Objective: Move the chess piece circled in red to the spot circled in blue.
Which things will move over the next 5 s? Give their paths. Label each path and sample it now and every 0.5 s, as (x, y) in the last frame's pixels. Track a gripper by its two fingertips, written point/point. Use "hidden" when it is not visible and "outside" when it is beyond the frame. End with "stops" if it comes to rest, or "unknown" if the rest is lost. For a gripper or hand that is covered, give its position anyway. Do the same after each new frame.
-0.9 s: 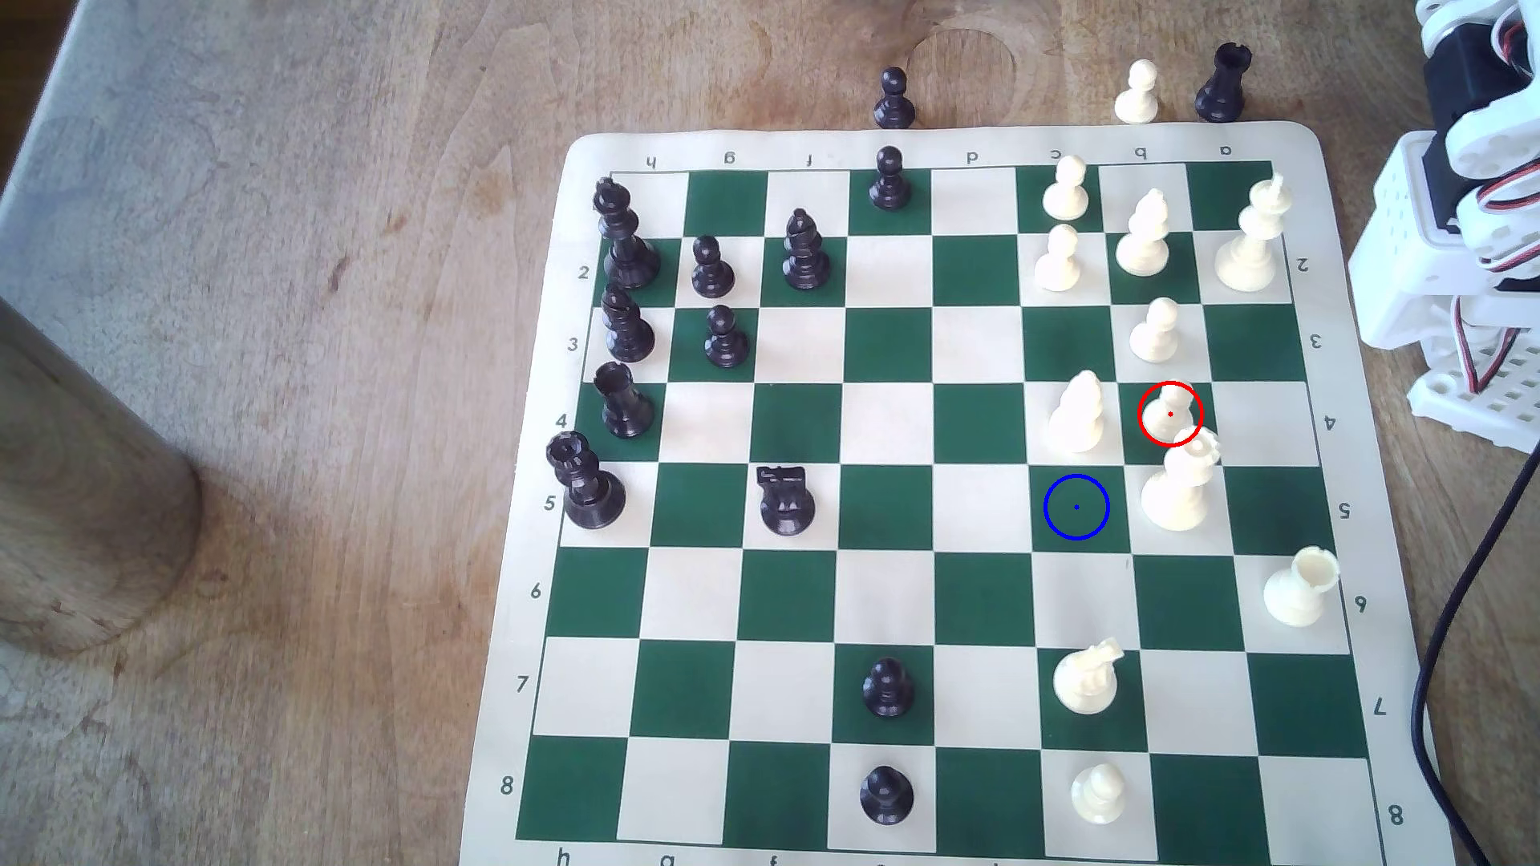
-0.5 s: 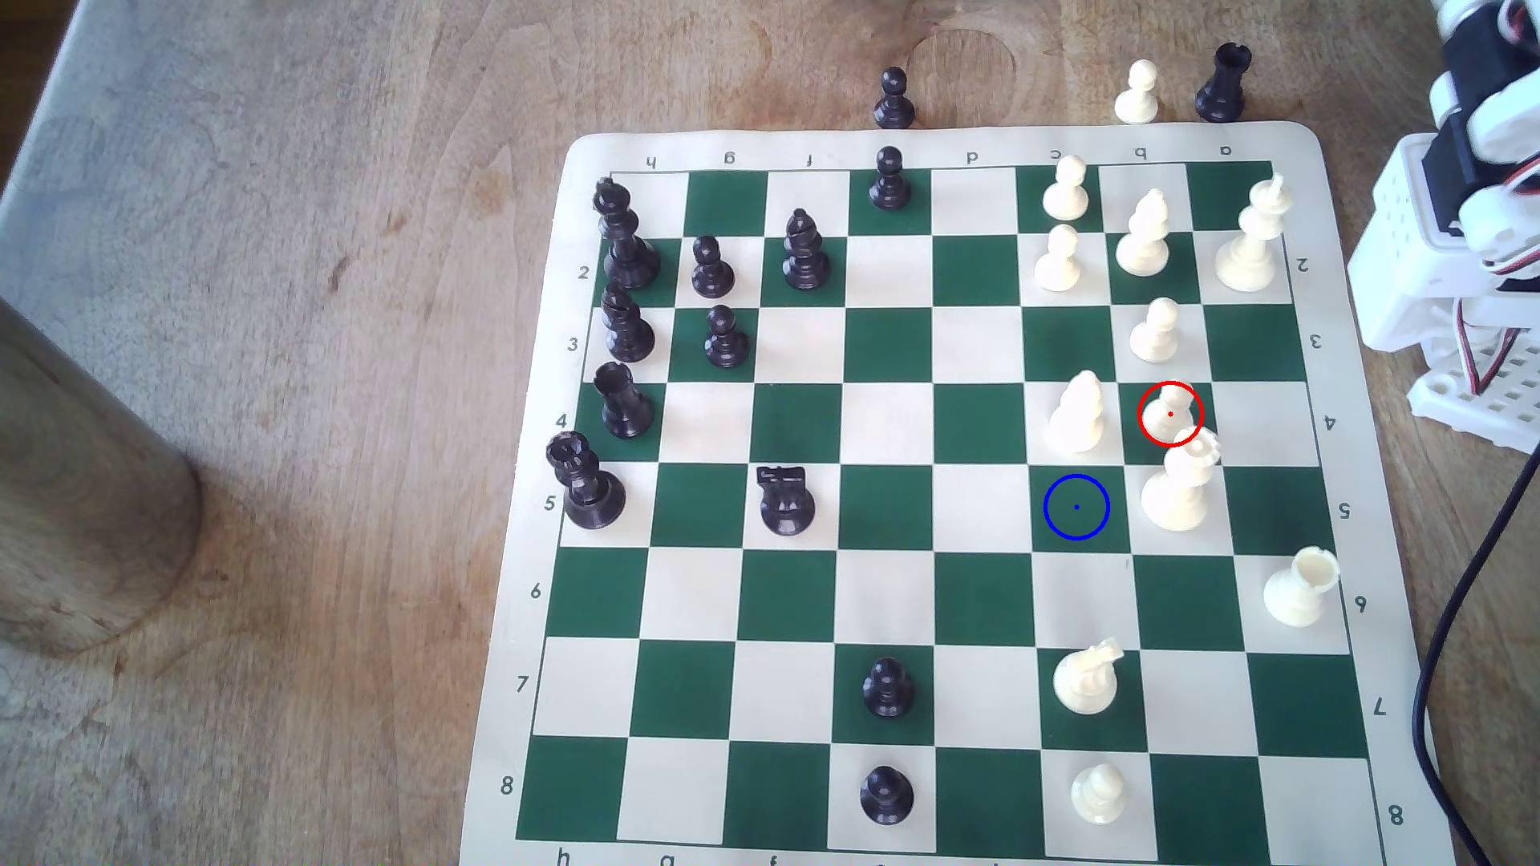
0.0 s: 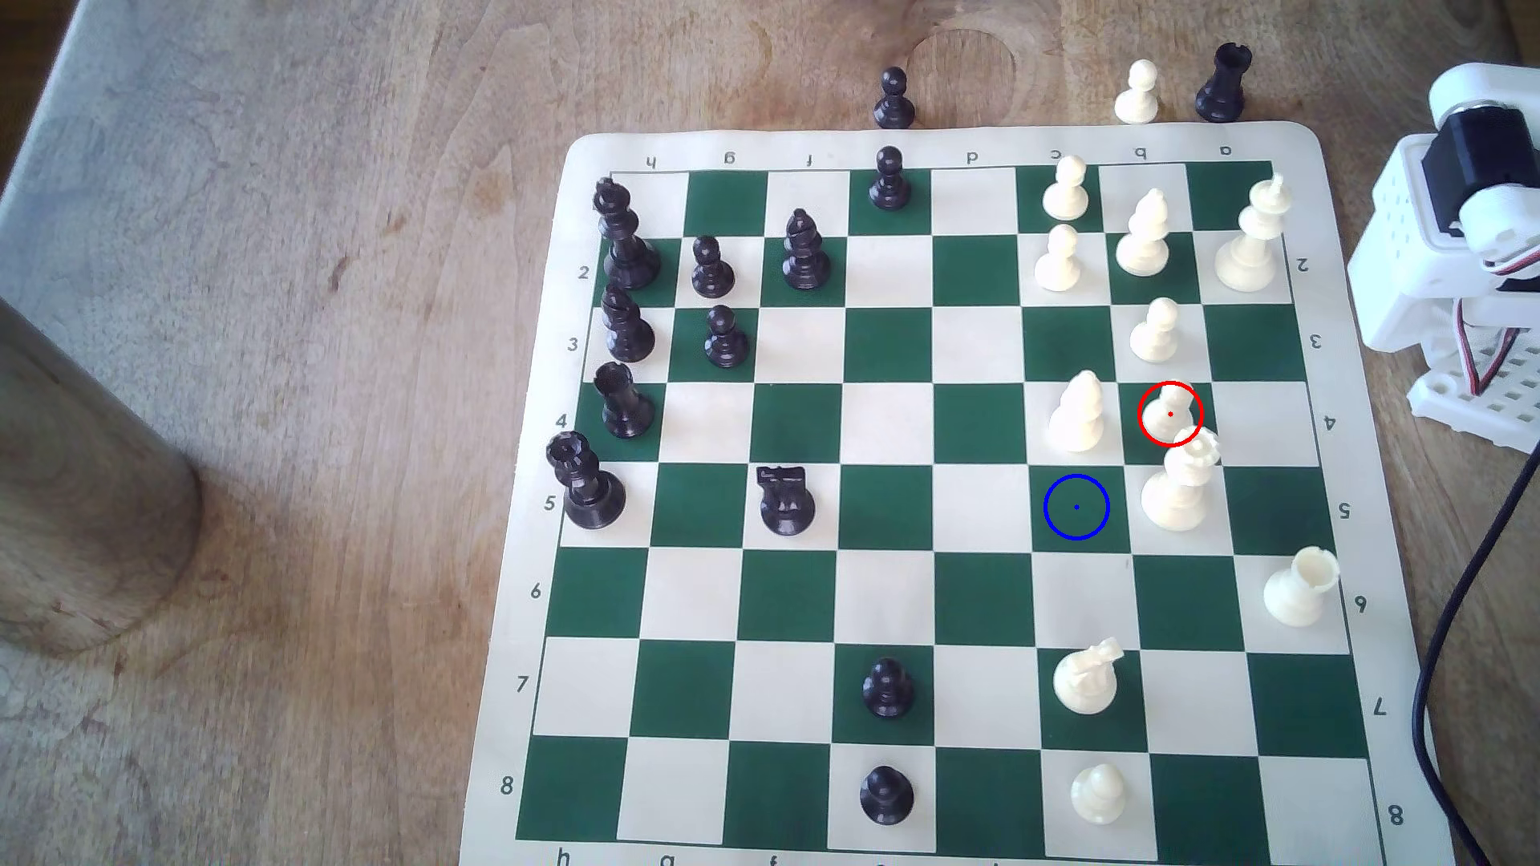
white pawn: (1167, 416) (1167, 416) (1167, 416) (1167, 416) (1167, 416) (1167, 416) (1167, 416) (1167, 416) (1167, 416) (1169, 414) (1189, 386)
gripper: outside outside (1243, 65)/(1244, 67) (1299, 235)/(1311, 254) (1280, 303)/(1305, 343) (1236, 345)/(1255, 378) (1222, 380)/(1239, 413) (1196, 377)/(1212, 410) (1163, 386)/(1178, 421) (1165, 393)/(1170, 406) (1191, 373)/(1197, 385)

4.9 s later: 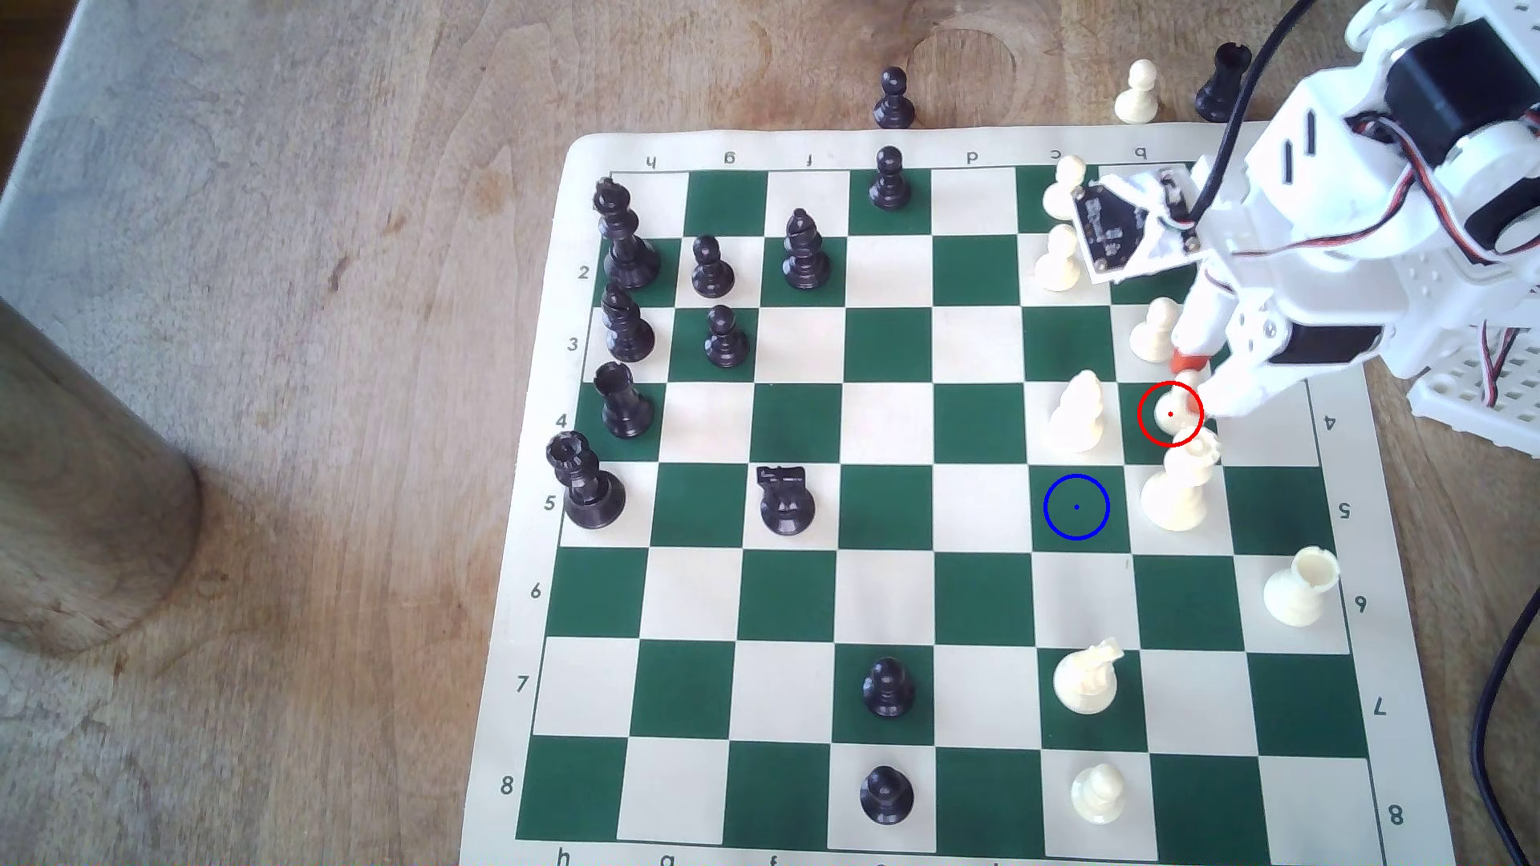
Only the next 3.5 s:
white pawn: (1179, 404) (1230, 315) (1141, 381) (1072, 450) (1077, 492) stops
gripper: (1175, 386)/(1181, 398) (1233, 291)/(1241, 304) (1108, 339)/(1115, 353) (1067, 439)/(1074, 452) (1073, 466)/(1080, 479) (1064, 482)/(1071, 496) stops

